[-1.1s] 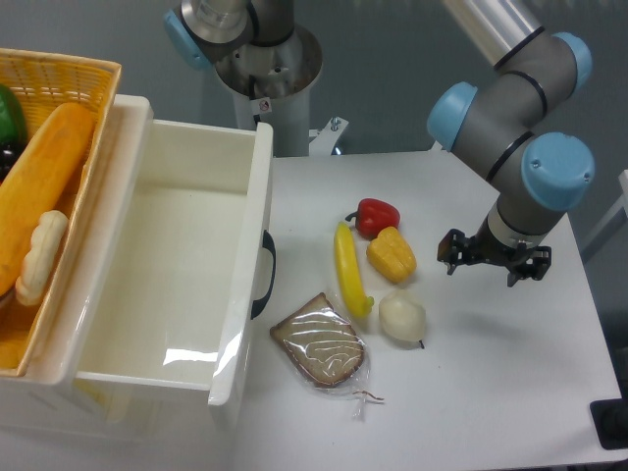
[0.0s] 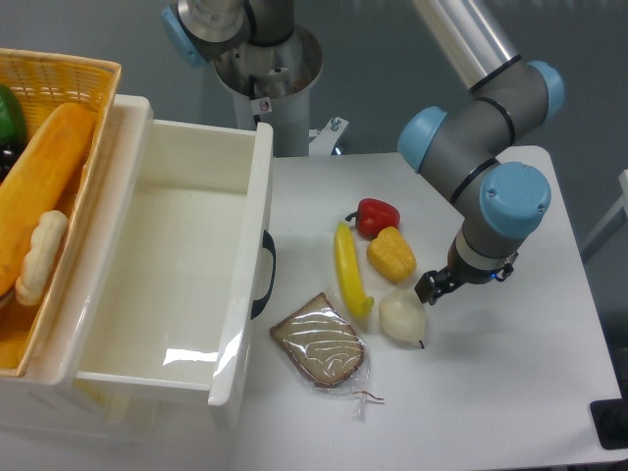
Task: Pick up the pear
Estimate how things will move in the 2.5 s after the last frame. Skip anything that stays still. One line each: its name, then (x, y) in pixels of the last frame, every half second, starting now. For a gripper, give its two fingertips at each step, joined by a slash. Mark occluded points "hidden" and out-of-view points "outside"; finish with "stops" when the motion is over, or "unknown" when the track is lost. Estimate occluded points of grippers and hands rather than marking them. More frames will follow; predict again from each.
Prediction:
pale cream pear: (402, 318) (402, 318) (402, 318) (403, 318) (406, 318) (439, 311)
robot gripper: (432, 301)/(488, 283) (417, 315)/(471, 292) (402, 329)/(454, 302) (391, 339)/(440, 310) (395, 336)/(432, 312) (422, 324)/(461, 304)

